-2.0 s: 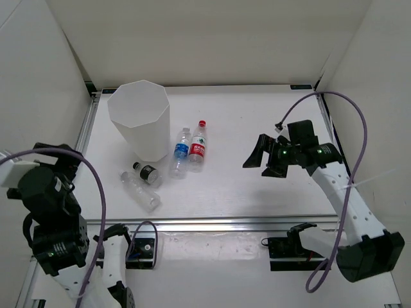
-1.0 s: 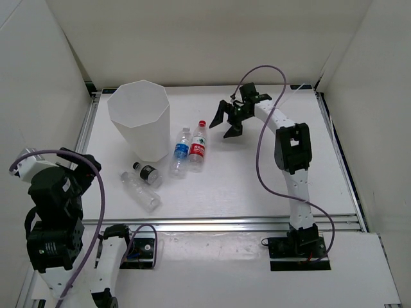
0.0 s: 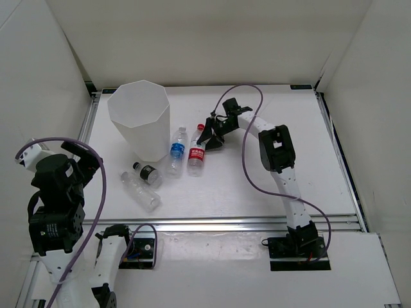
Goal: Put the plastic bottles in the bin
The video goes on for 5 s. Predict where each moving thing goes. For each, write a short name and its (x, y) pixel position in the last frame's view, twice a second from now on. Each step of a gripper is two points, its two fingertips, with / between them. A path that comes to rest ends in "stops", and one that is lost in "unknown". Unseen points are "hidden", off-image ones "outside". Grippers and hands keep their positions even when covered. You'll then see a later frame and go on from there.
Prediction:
red-label plastic bottle: (197, 150) (216, 120) (197, 70) (178, 69) (160, 79) hidden hidden hidden hidden hidden hidden
blue-label plastic bottle: (177, 153) (180, 153) (181, 153) (182, 152) (181, 152) (181, 153) (181, 153) (181, 153) (177, 153) (179, 155) (183, 96)
robot's left gripper: (73, 173)/(92, 152) (79, 171)/(97, 151) (83, 167)/(103, 149) (87, 158)/(110, 143) (85, 153)/(110, 141) (79, 155)/(103, 140) (78, 165)/(98, 146) (79, 177)/(99, 157) (80, 181)/(99, 161) (77, 180)/(98, 161) (86, 192)/(102, 170)
robot's right gripper: (198, 144)/(204, 149) (217, 114)/(223, 119) (200, 66)/(204, 70) (178, 68)/(182, 71) (161, 80)/(166, 81) (180, 68)/(193, 73) (201, 125)/(213, 136) (192, 137)/(201, 148) (175, 143)/(183, 152) (178, 147)/(184, 152) (189, 94)/(195, 97)

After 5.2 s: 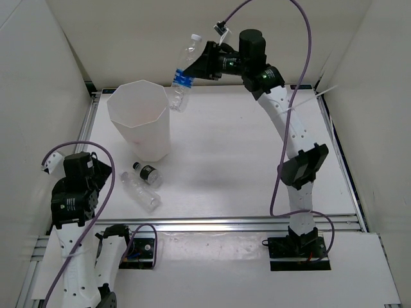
blue-label plastic bottle: (184, 74) (162, 74) (145, 99) (136, 129) stops
clear unlabelled plastic bottle: (141, 191) (141, 191) (141, 191) (141, 191) (139, 190) (127, 177) (118, 121) (125, 88) (137, 107) stops
robot's left gripper: (88, 190)/(103, 169) (93, 189)/(112, 171) (101, 190)/(118, 172) (123, 196)/(135, 177) (130, 200)/(141, 182) (126, 187)/(133, 173) (74, 107)/(81, 89) (124, 82)/(138, 68) (89, 129)/(101, 107) (127, 190)/(133, 171) (134, 189)/(140, 172)
robot's right gripper: (183, 74)/(188, 75) (162, 72)/(169, 71) (146, 92)/(163, 86) (198, 61)/(219, 56) (217, 71)/(238, 70) (226, 73)/(247, 72) (225, 80)/(246, 79) (239, 80)/(259, 80) (245, 81)/(265, 82) (244, 84)/(264, 85) (247, 87)/(267, 87)

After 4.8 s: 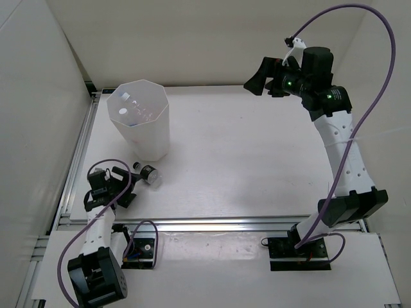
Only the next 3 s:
small black-label plastic bottle: (148, 175) (148, 175) (149, 175) (141, 170) (107, 118) (146, 98) (155, 115)
robot's left gripper: (134, 193)/(141, 176) (138, 184)/(144, 168) (146, 177)/(153, 163) (142, 181)/(145, 172) (103, 124)/(108, 115) (121, 100)/(135, 84) (88, 155)/(103, 137)
robot's right gripper: (245, 85)/(265, 86) (247, 88)/(267, 88) (248, 89)/(268, 89) (248, 90)/(269, 90) (244, 92)/(263, 93) (243, 91)/(262, 94) (257, 91)/(275, 99)

